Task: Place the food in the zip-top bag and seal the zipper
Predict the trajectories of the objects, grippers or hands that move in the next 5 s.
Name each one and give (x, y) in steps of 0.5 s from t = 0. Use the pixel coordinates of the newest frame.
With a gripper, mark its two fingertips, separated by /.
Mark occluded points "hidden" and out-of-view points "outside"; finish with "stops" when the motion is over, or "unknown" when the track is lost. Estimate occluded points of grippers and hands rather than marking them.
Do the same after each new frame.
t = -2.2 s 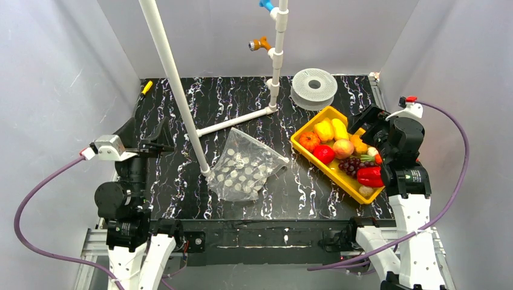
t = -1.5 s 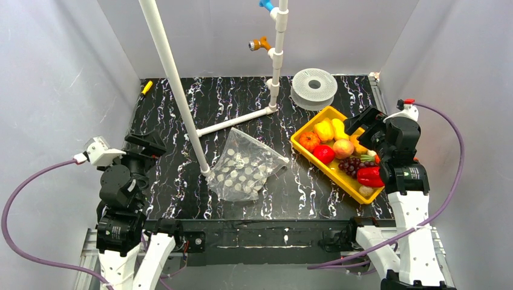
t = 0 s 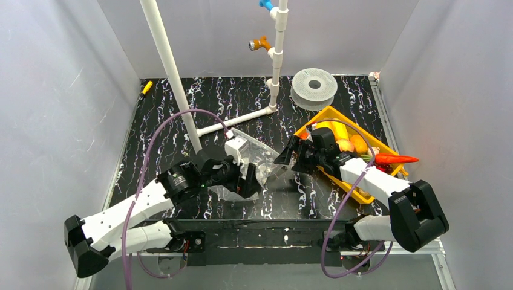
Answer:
clear dotted zip-top bag: (244, 167) (244, 168) (245, 171) (252, 175) (258, 177) (265, 172) (273, 163) (272, 164) (264, 165) (255, 164) (255, 161)
robot's left gripper: (244, 175)/(261, 188) (245, 156)/(265, 170) (248, 162)/(268, 171) (248, 173)/(270, 173) (262, 170)/(282, 161) (265, 151)/(289, 146) (271, 144)/(289, 139) (267, 143)/(276, 139) (269, 143)/(269, 143) (261, 145)/(261, 145) (263, 150)/(263, 150)
robot's right gripper: (275, 161)/(291, 168) (275, 158)/(286, 164) (274, 160)/(274, 160) (275, 157)/(275, 157) (293, 157)/(293, 157) (301, 154)/(301, 154) (307, 151)/(307, 151) (307, 151)/(307, 151) (301, 160)/(311, 157) (292, 161)/(309, 155) (280, 161)/(291, 160)

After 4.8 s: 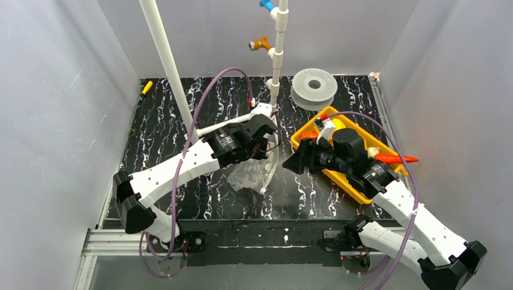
robot's left gripper: (262, 148)/(262, 148) (264, 152)/(264, 152) (265, 151)/(265, 151) (267, 151)/(267, 151) (268, 151)/(268, 151) (270, 151)/(270, 151) (270, 151)/(270, 151) (264, 150)/(264, 150) (248, 147)/(248, 147) (247, 149)/(247, 149) (242, 147)/(242, 147)
robot's right gripper: (283, 163)/(296, 161) (282, 151)/(286, 152) (277, 153)/(278, 153) (275, 153)/(275, 154) (274, 153)/(274, 153) (273, 150)/(274, 151) (272, 151)/(273, 151) (275, 146)/(275, 146) (290, 151)/(290, 151) (281, 155)/(282, 155) (285, 158)/(288, 157)

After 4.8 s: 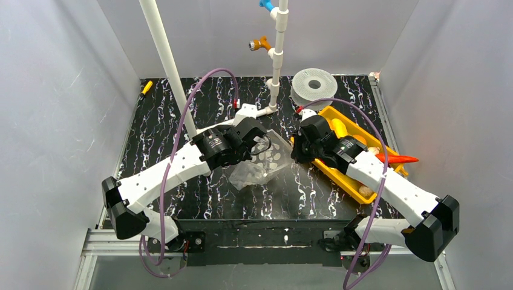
clear dotted zip-top bag: (260, 159) (248, 160) (242, 163) (240, 165) (240, 165) (240, 165) (241, 165) (242, 166) (245, 165) stops
red toy apple: hidden (323, 154) (323, 154) (323, 154) (323, 154) (323, 154) (319, 148) (293, 146) (266, 155) (256, 166) (242, 175)
robot's right gripper: (292, 155)/(292, 155) (281, 158)/(287, 157) (299, 140)/(322, 138) (339, 146)/(358, 162) (325, 148)/(342, 163) (318, 150)/(333, 162) (320, 147)/(333, 156) (290, 144)/(303, 143) (264, 162)/(273, 155) (262, 167)/(274, 160) (263, 167)/(279, 158)

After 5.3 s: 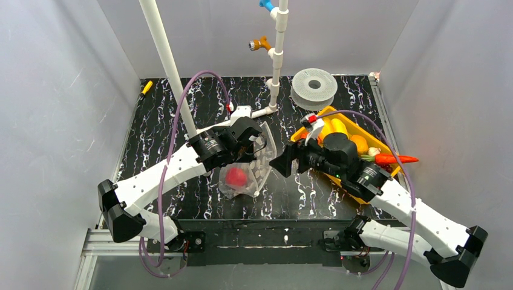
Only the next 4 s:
robot's right gripper: (270, 162)/(288, 152) (303, 139)/(326, 140) (313, 137)/(328, 150) (310, 134)/(322, 151) (309, 128)/(322, 145) (311, 132)/(324, 149) (306, 134)/(319, 150) (310, 134)/(323, 149) (301, 126)/(319, 136)

